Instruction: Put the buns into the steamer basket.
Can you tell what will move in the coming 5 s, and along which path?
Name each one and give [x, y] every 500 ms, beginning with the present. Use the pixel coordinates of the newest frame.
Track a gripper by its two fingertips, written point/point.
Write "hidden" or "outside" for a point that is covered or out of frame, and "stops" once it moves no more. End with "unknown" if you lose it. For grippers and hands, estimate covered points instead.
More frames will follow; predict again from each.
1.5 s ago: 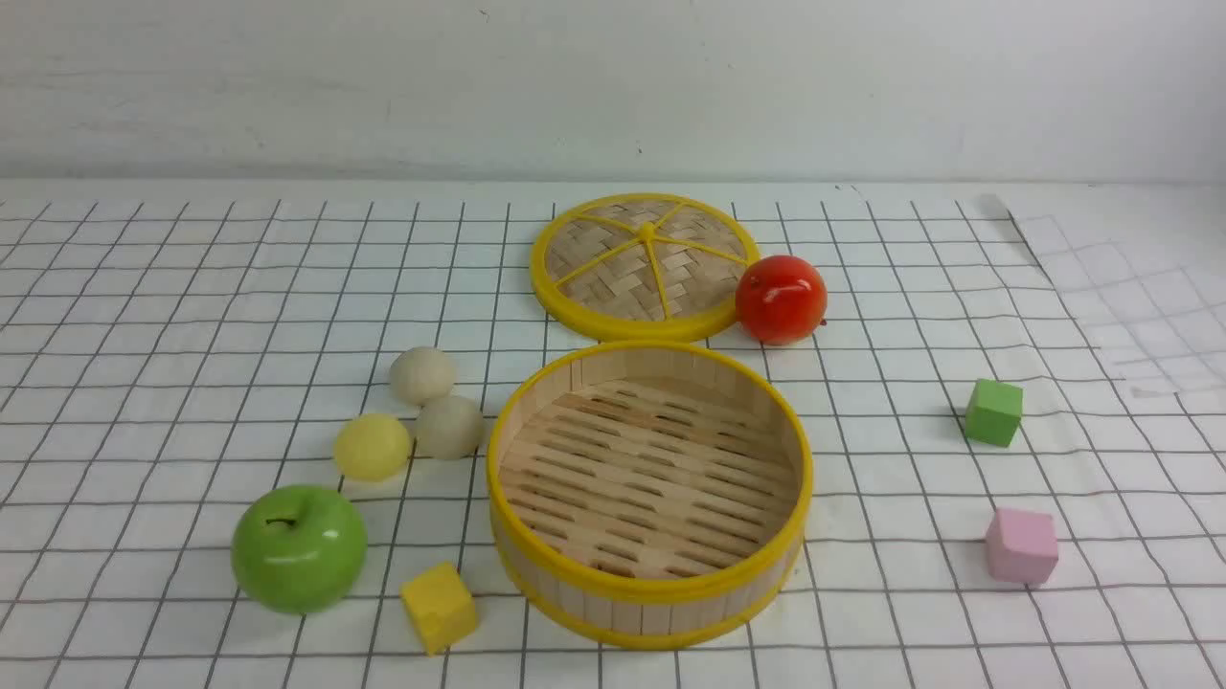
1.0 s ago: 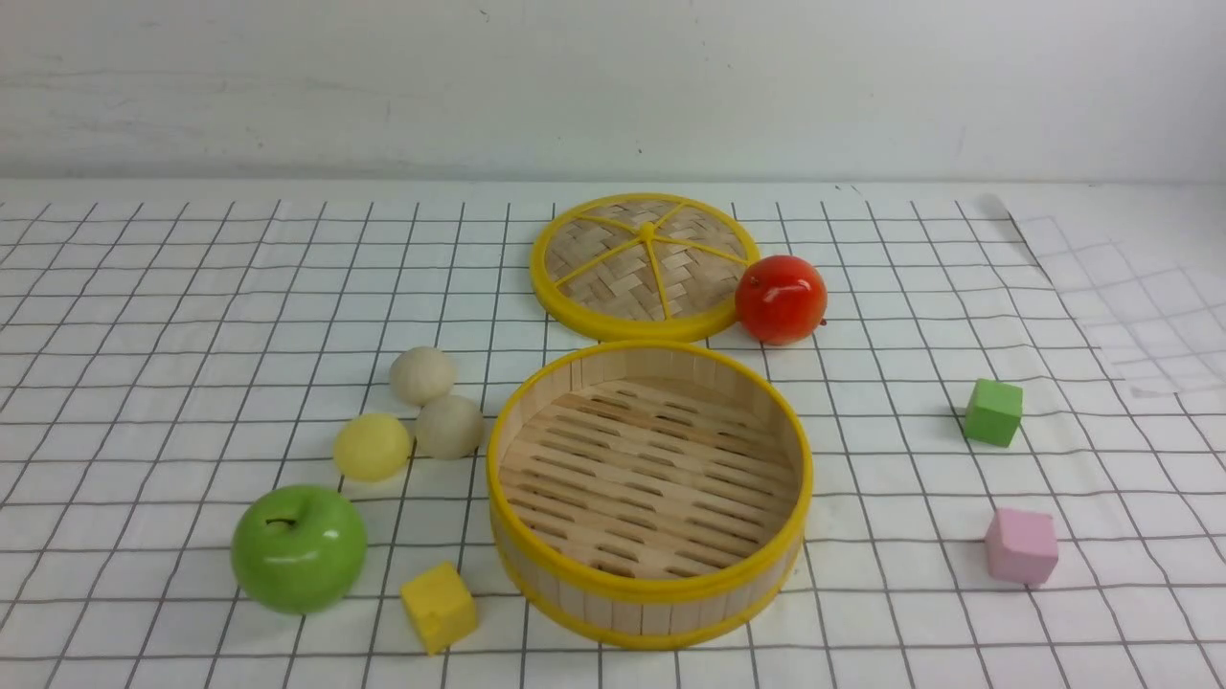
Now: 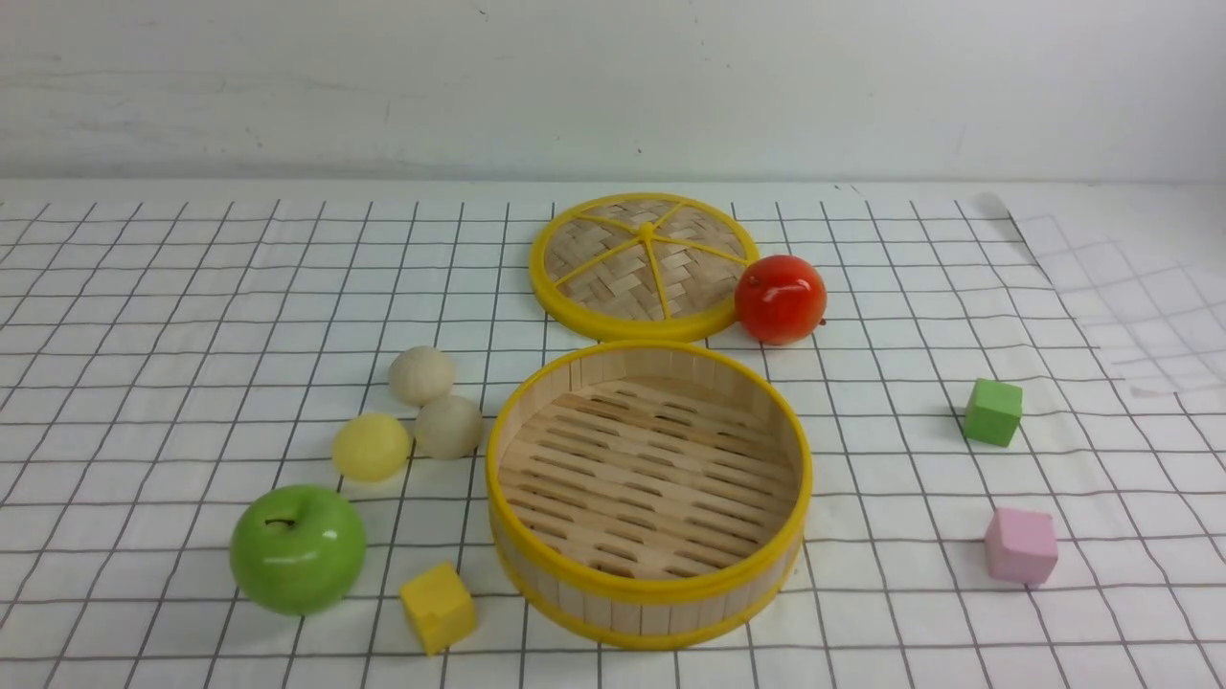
yellow bun: [372, 448] [372, 448] [372, 448] [372, 448] [372, 448] [372, 448] [370, 451] [370, 455] [399, 393] [468, 406] [546, 443]
robot's left gripper: outside outside [46, 332]/[61, 325] [377, 378]/[396, 371] [367, 397]/[389, 393] [367, 435]/[394, 433] [367, 418]/[398, 415] [378, 434]/[390, 432] [397, 369]/[397, 369] [591, 398]/[591, 398] [530, 394]/[576, 397]

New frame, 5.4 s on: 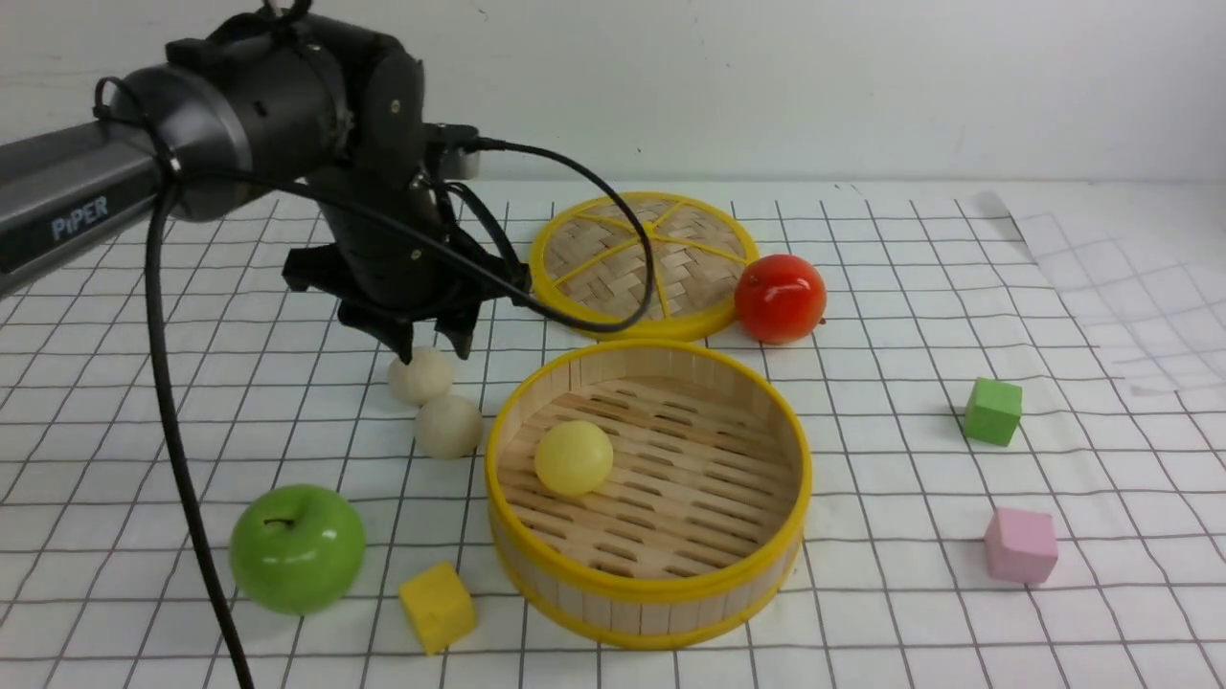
white bun: [448, 427] [448, 427] [450, 425] [548, 407] [645, 390] [667, 402] stops
white bun: [421, 375] [421, 375] hidden hidden [421, 375] [421, 375] [421, 375] [421, 375] [421, 376] [423, 379] [489, 362]
robot's left gripper: [429, 337]/[482, 336] [432, 391]/[475, 383] [445, 406]/[477, 400] [460, 379]/[460, 379] [654, 340]/[655, 340] [671, 394]/[692, 394] [514, 283]/[584, 285] [412, 314]/[462, 309] [416, 334]/[450, 332] [423, 356]/[452, 355] [439, 340]/[439, 340]

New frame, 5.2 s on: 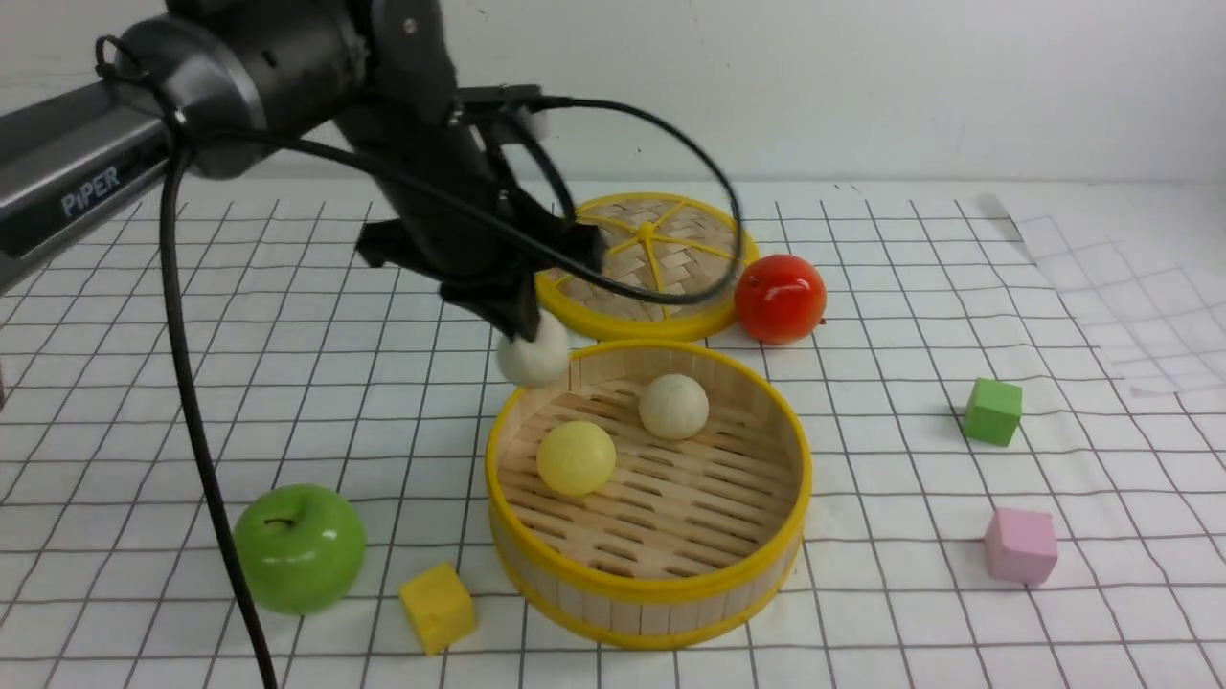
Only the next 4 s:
white bun: [533, 350] [686, 477] [681, 486] stops
robot's left gripper: [540, 316]/[540, 316] [713, 443]/[719, 443] [666, 412]/[718, 415] outside [97, 561]/[97, 561] [177, 537]/[177, 537] [70, 433]/[70, 433] outside outside

